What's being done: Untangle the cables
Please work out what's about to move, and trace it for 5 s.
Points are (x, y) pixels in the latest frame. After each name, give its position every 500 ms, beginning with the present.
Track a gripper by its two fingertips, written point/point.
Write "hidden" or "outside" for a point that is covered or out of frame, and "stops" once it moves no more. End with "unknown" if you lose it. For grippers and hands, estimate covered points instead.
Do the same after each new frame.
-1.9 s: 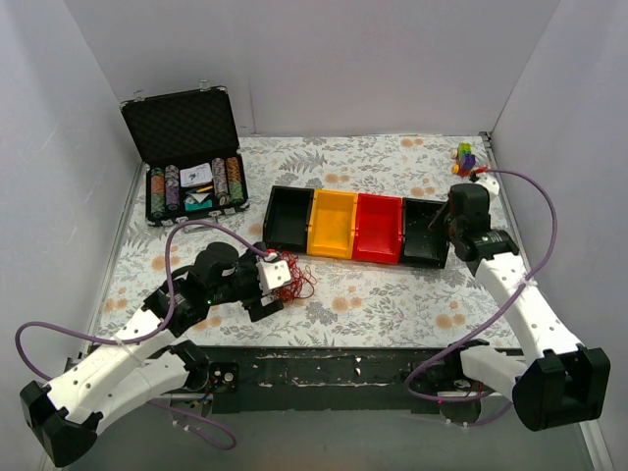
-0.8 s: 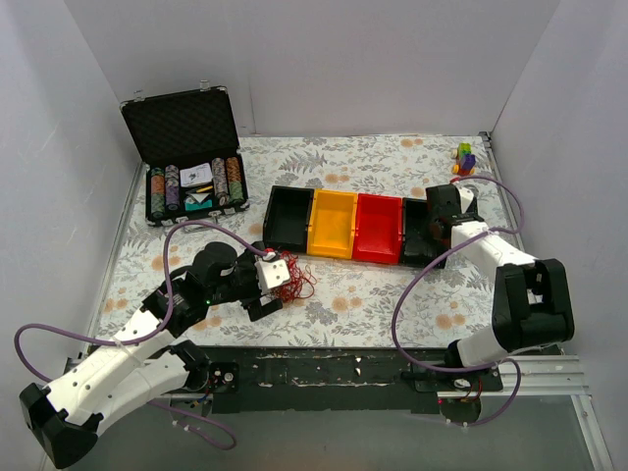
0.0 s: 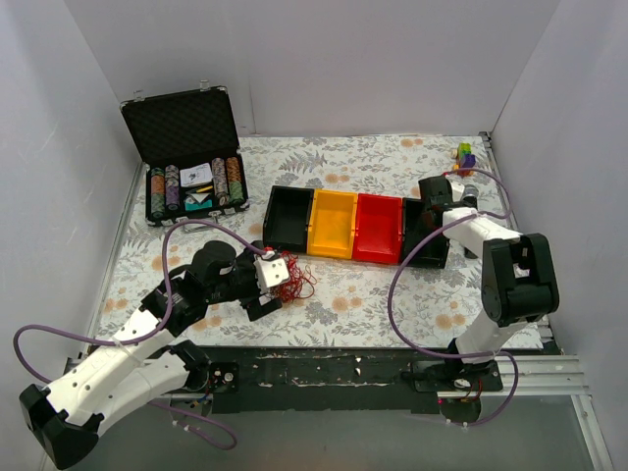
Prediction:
robot's right gripper: (424, 234)/(430, 236) (424, 208)/(434, 212) (428, 207)/(437, 211) (412, 211)/(412, 212) (416, 224)/(416, 224) (421, 247)/(421, 247) (412, 207)/(418, 209) (417, 215)/(427, 219) (415, 242)/(426, 246) (424, 232)/(424, 232) (427, 224)/(427, 224)

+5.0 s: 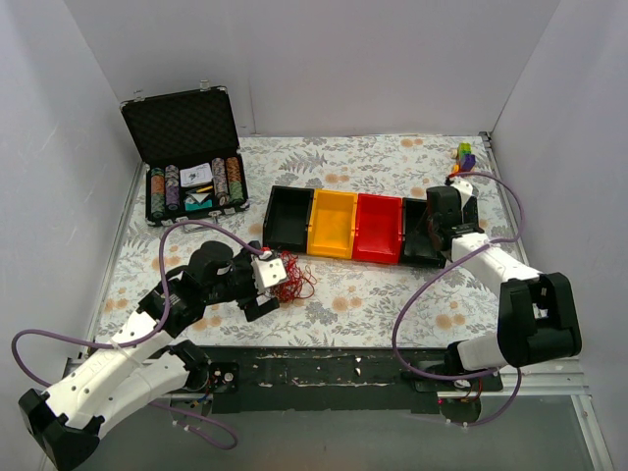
tangled red cable bundle: (292, 279) (292, 279) (292, 279) (292, 279) (292, 279) (292, 279) (290, 281) (282, 282) (275, 292) (273, 290) (270, 288)
thin dark red cable: (295, 279) (295, 279) (295, 279) (295, 279) (295, 279) (295, 279) (293, 281) (306, 286) (321, 291) (312, 292) (303, 293)
thin red cable: (292, 278) (292, 278) (292, 278) (292, 278) (292, 278) (292, 278) (291, 280) (284, 280) (279, 288) (277, 287) (275, 286)
robot's left gripper: (266, 264)/(279, 301) (266, 264)/(279, 301) (266, 260)/(280, 297) (271, 258)/(292, 288) (277, 262)/(296, 282) (263, 255)/(287, 275) (272, 274)/(281, 284) (270, 275)/(272, 277) (259, 286)/(261, 288) (253, 287)/(254, 289) (261, 276)/(266, 288)
robot's right gripper: (427, 224)/(427, 224) (419, 238)/(420, 239) (409, 223)/(424, 230) (393, 227)/(409, 233) (363, 247)/(377, 248) (305, 267)/(316, 264) (296, 281)/(296, 281) (332, 289)/(332, 289) (377, 293)/(377, 293) (395, 278)/(395, 278) (349, 265)/(361, 262)

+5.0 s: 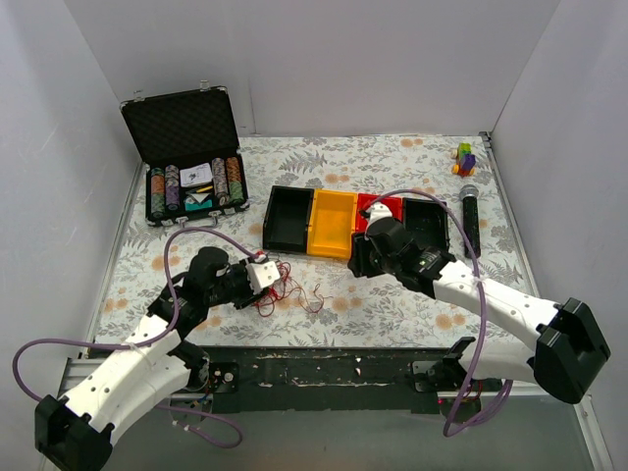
tangled red cable bundle: (270, 287) (270, 288) (271, 288) (271, 288) (270, 288) (267, 291) (266, 294) (265, 297) stops
thin dark red cable: (302, 293) (302, 293) (302, 293) (302, 293) (302, 293) (307, 287) (323, 281) (339, 275) (353, 266) (387, 242) (450, 202)
robot's left gripper: (261, 276)/(266, 289) (264, 265)/(271, 277) (264, 268)/(270, 277) (264, 269)/(270, 279) (264, 269)/(271, 281) (276, 252)/(287, 271) (282, 271)/(283, 273) (270, 275)/(271, 277) (265, 277)/(266, 279) (257, 279)/(258, 280) (252, 280)/(253, 282)
robot's right gripper: (348, 264)/(360, 262) (304, 269)/(314, 263) (292, 277)/(299, 273) (292, 285)/(299, 280) (298, 284)/(298, 284) (301, 278)/(301, 278) (333, 277)/(333, 277) (392, 250)/(392, 250) (438, 234)/(438, 234) (493, 217)/(493, 217) (531, 174)/(531, 174)

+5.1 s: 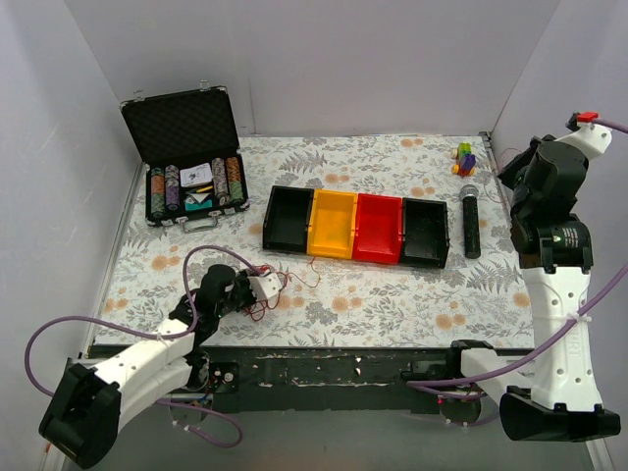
tangled red cable bundle: (261, 297) (261, 307) (261, 308) stops
thin dark red cable: (468, 191) (484, 151) (408, 139) (372, 158) (343, 176) (332, 201) (332, 219) (332, 226) stops
robot's left gripper: (253, 281)/(254, 283) (262, 287)/(263, 289) (264, 288)/(265, 290) (264, 288)/(265, 290) (265, 287)/(266, 289) (265, 287)/(266, 289) (265, 288)/(265, 290) (264, 288)/(265, 290) (264, 288)/(265, 290) (266, 289)/(267, 291) (270, 284)/(271, 287)
robot's right gripper: (519, 156)/(519, 156) (510, 98)/(510, 98) (460, 70)/(460, 70) (392, 96)/(392, 96) (352, 123)/(352, 123) (335, 158)/(335, 158) (330, 191)/(330, 191) (326, 206)/(326, 206) (326, 211)/(328, 210) (325, 198)/(333, 197) (311, 245)/(323, 240)

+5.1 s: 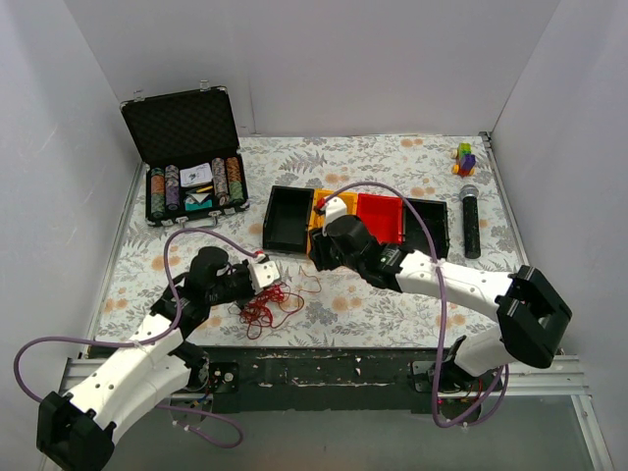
tangled red cable bundle: (265, 311) (266, 310) (267, 310) (265, 311) (263, 313) (261, 314) (259, 313) (257, 313) (255, 311) (254, 309) (249, 313)
thin red cable: (286, 296) (287, 297) (287, 297) (290, 297) (300, 295) (318, 286) (341, 270) (359, 254) (371, 246) (387, 229) (339, 295)
robot's left gripper: (270, 282)/(271, 286) (261, 273)/(271, 294) (261, 276)/(270, 296) (267, 275)/(275, 297) (285, 283)/(289, 304) (278, 286)/(280, 299) (267, 291)/(269, 304) (263, 293)/(265, 305) (261, 289)/(264, 301) stops
robot's right gripper: (310, 254)/(322, 248) (303, 274)/(314, 266) (300, 277)/(311, 269) (305, 266)/(305, 266) (335, 267)/(335, 267) (388, 244)/(388, 244) (438, 218)/(438, 218) (486, 188)/(486, 188) (519, 174)/(519, 174) (554, 146)/(554, 146) (400, 225)/(400, 225)

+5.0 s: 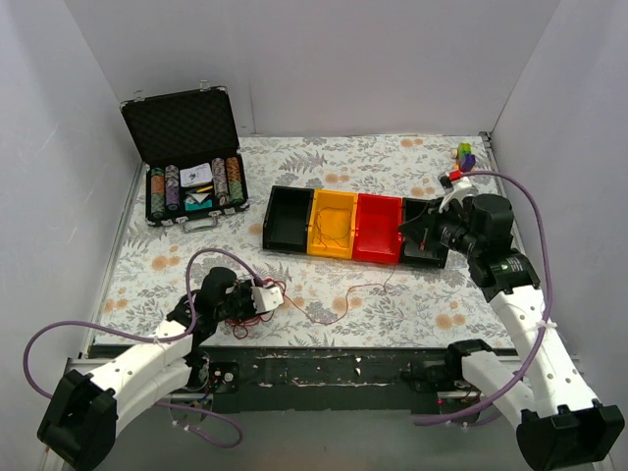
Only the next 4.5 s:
tangled red cable bundle: (249, 313) (249, 313) (249, 313) (249, 313) (249, 313) (249, 313) (247, 313) (253, 304) (260, 295) (264, 289)
thin red cable: (339, 295) (324, 312) (311, 320) (310, 322) (310, 322) (311, 321) (340, 296) (363, 265) (386, 234) (401, 214)
robot's left gripper: (257, 290)/(261, 302) (259, 291)/(262, 303) (260, 291)/(264, 303) (259, 290)/(263, 302) (257, 291)/(261, 303) (257, 292)/(261, 303) (257, 293)/(259, 300) (258, 292)/(259, 295) (258, 292)/(259, 295) (278, 267)/(280, 272)
robot's right gripper: (399, 226)/(399, 226) (326, 290)/(329, 286) (297, 317)/(307, 304) (285, 323)/(294, 310) (285, 324)/(294, 314) (301, 322)/(301, 322) (354, 280)/(354, 280) (405, 234)/(405, 234) (411, 202)/(411, 202) (392, 176)/(392, 176)

